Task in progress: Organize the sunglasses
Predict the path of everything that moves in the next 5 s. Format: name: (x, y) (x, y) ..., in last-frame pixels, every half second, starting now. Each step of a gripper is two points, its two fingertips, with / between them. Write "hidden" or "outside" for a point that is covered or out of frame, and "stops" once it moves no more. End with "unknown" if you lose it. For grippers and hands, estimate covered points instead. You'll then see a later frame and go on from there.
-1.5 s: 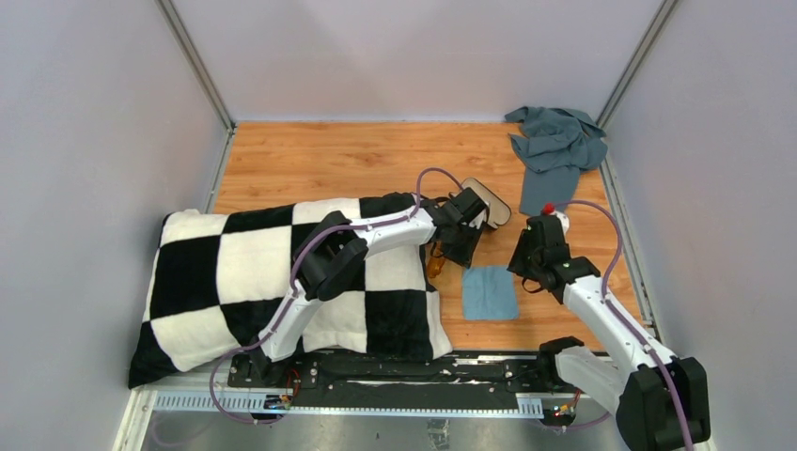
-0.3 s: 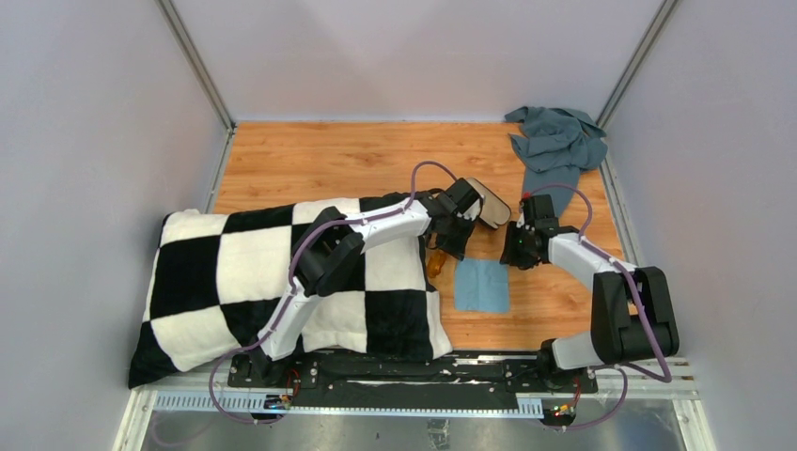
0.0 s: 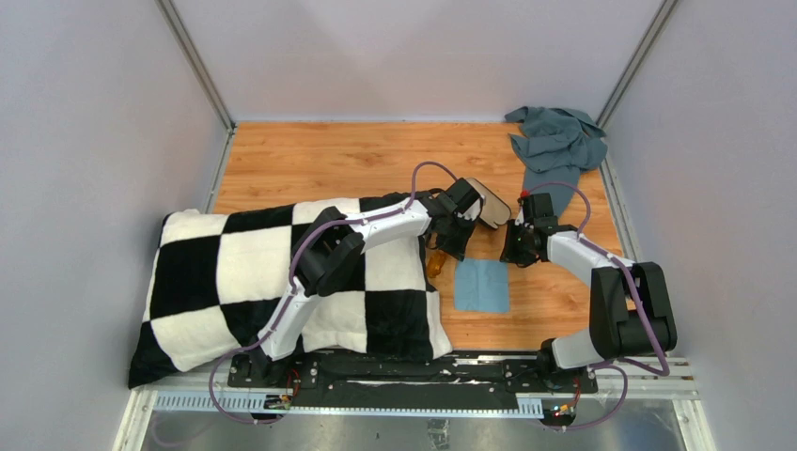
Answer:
robot's right gripper: (501, 259)/(505, 260) (499, 259)/(505, 260) (501, 263)/(507, 264) (503, 263)/(506, 263) (514, 255)/(514, 255) (521, 255)/(521, 255) (519, 274)/(519, 274) (509, 271)/(517, 273) (502, 262)/(509, 264) stops

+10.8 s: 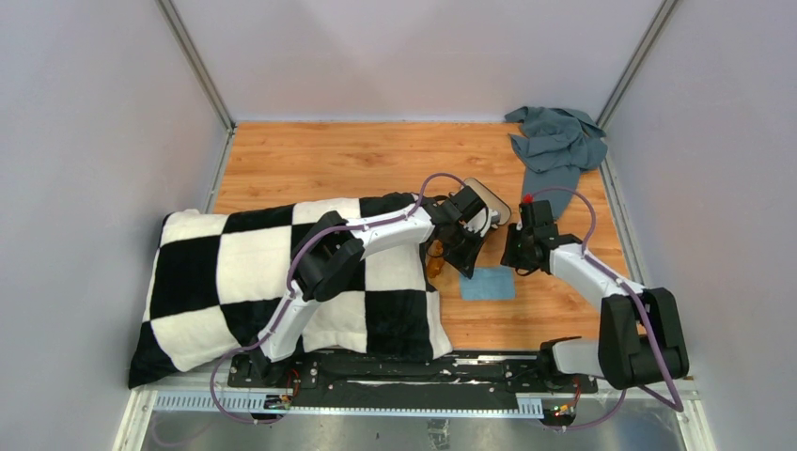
robot's right gripper: (502, 261)/(508, 263) (499, 264)/(503, 265) (501, 264)/(501, 264) (503, 260)/(503, 260) (499, 264)/(506, 265) (498, 262)/(511, 266) (497, 267)/(508, 274) (502, 273)/(510, 278) (502, 273)/(511, 279) (504, 278)/(508, 282) (506, 280)/(506, 280)

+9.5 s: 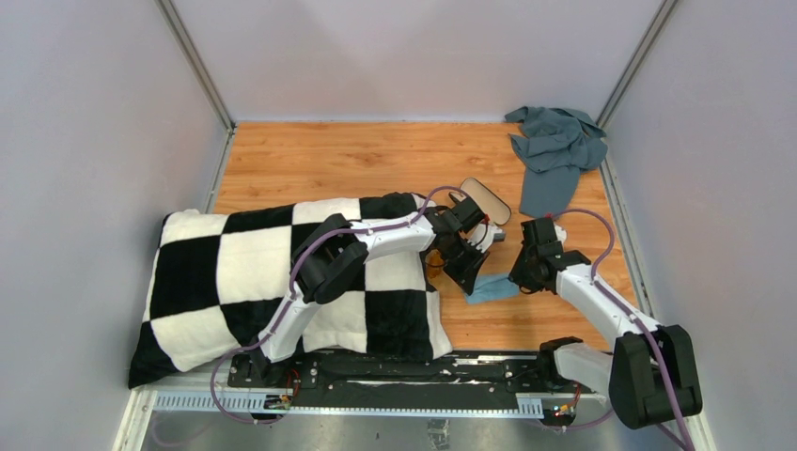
robot's left gripper: (471, 293)/(471, 294) (471, 293)/(471, 294) (471, 293)/(471, 294) (471, 293)/(471, 294) (471, 293)/(471, 294) (471, 293)/(471, 294) (471, 294)/(471, 294) (471, 294)/(471, 294) (475, 290)/(475, 290) (477, 284)/(477, 285) (478, 278)/(478, 278)

